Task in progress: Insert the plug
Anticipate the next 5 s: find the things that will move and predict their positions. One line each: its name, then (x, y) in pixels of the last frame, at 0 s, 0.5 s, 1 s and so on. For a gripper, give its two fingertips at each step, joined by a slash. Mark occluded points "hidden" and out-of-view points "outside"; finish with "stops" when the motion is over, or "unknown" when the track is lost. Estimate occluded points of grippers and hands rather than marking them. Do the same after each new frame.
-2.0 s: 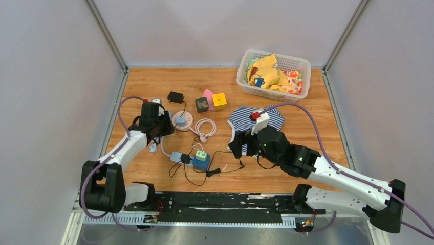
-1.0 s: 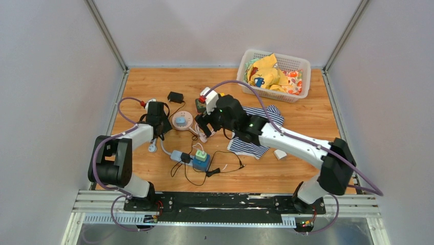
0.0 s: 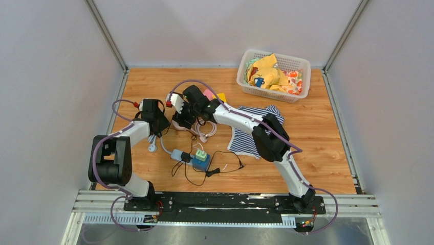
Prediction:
round pink socket with blue plug: (182, 120) (183, 120) (187, 121) (189, 121) stops
robot's left gripper: (161, 129)/(167, 124) (158, 127)/(167, 121) (165, 125)/(173, 122) (170, 127)/(177, 124) (173, 127)/(179, 123) (170, 123)/(176, 120) (169, 123)/(174, 120) (169, 123)/(174, 120) (168, 125)/(174, 122) (165, 116)/(173, 111) (173, 115)/(179, 111)
robot's right gripper: (180, 125)/(183, 115) (180, 124)/(182, 120) (187, 124)/(188, 120) (189, 124)/(191, 120) (189, 124)/(191, 120) (191, 123)/(193, 119) (190, 123)/(192, 119) (190, 123)/(192, 119) (197, 128)/(204, 117) (194, 117)/(200, 110) (192, 117)/(194, 115)

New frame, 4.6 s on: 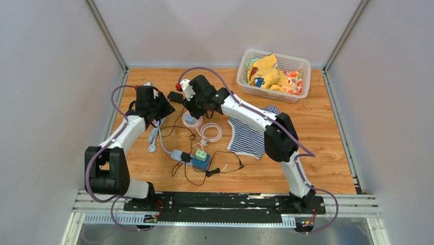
robot's left gripper: (167, 113)/(174, 109) (174, 118)/(180, 114) (172, 120)/(180, 116) (164, 117)/(180, 114) (164, 122)/(179, 119) (163, 126)/(179, 124) (163, 129)/(179, 128) (160, 130)/(177, 128) stops
robot's right gripper: (192, 115)/(197, 109) (192, 116)/(193, 114) (192, 117)/(200, 111) (215, 110)/(233, 102) (258, 129)/(276, 131) (264, 144)/(283, 144) (266, 152)/(284, 150) (268, 157)/(283, 156) (272, 157)/(285, 157) (274, 154)/(285, 154) (273, 151)/(281, 151)

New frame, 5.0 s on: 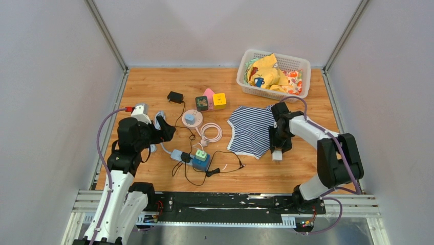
white charger plug: (277, 155) (262, 146) (223, 129) (198, 122) (196, 122) (194, 125) (195, 129) (196, 129) (211, 109) hidden hidden
robot's left gripper: (159, 130)/(175, 128) (166, 129)/(180, 128) (177, 122)/(186, 122) (186, 123)/(196, 125) (192, 124)/(197, 125) (194, 128)/(197, 130) (195, 129)/(197, 132) (194, 130)/(197, 133) (178, 122)/(195, 130) (165, 127)/(182, 125) (162, 132)/(180, 131)
robot's right gripper: (273, 152)/(282, 152) (261, 142)/(270, 144) (220, 121)/(227, 123) (194, 116)/(201, 118) (192, 117)/(198, 118) (191, 121)/(198, 122) (191, 128)/(197, 128) (192, 129)/(198, 129) (209, 108)/(216, 106) (217, 94)/(225, 91) (218, 92)/(226, 90)

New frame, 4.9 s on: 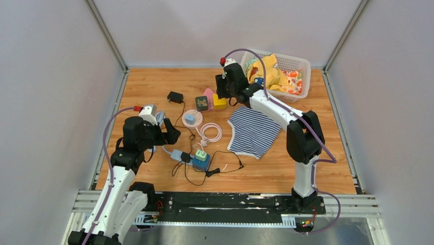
robot's right gripper: (218, 92)/(226, 90) (218, 93)/(226, 92) (217, 95)/(225, 94) (218, 96)/(226, 94) (218, 96)/(226, 95) (217, 97)/(225, 96) (216, 97)/(224, 95) stops

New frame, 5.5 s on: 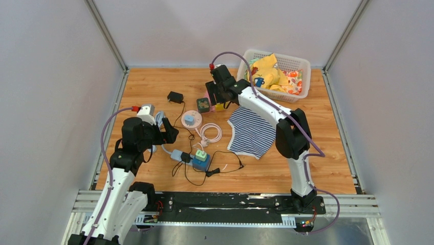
robot's left gripper: (160, 131)/(178, 130) (159, 132)/(176, 130) (158, 113)/(173, 108) (163, 101)/(176, 94) (165, 98)/(175, 92) (170, 93)/(178, 86) (173, 97)/(180, 89) (174, 96)/(180, 87) (173, 100)/(179, 91) stops
robot's right gripper: (213, 101)/(226, 97) (218, 103)/(236, 97) (230, 119)/(248, 111) (232, 123)/(249, 114) (230, 125)/(247, 116) (228, 125)/(245, 117) stops

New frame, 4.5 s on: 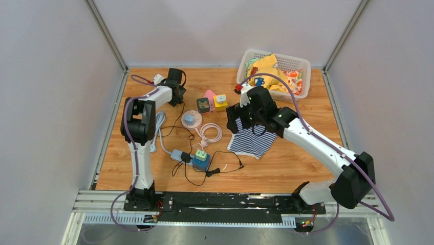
black power adapter: (176, 97) (174, 98) (171, 83) (185, 90) (195, 94) (197, 93) (203, 94) (217, 96) (230, 102) (243, 108) (242, 119)
robot's left gripper: (174, 102)/(180, 93) (171, 100)/(176, 95) (170, 81)/(176, 77) (182, 87)/(188, 86) (194, 98)/(200, 99) (194, 97)/(200, 98) (192, 99)/(200, 100) (183, 100)/(195, 103) (168, 106)/(180, 103) (178, 118)/(190, 115) (181, 120)/(193, 118)
robot's right gripper: (227, 126)/(244, 117) (226, 126)/(242, 117) (224, 125)/(240, 117) (217, 106)/(230, 104) (203, 92)/(211, 94) (197, 93)/(202, 95) (196, 94)/(200, 95) (241, 84)/(246, 83) (262, 88)/(268, 85) (244, 108)/(248, 104) (242, 121)/(245, 117)

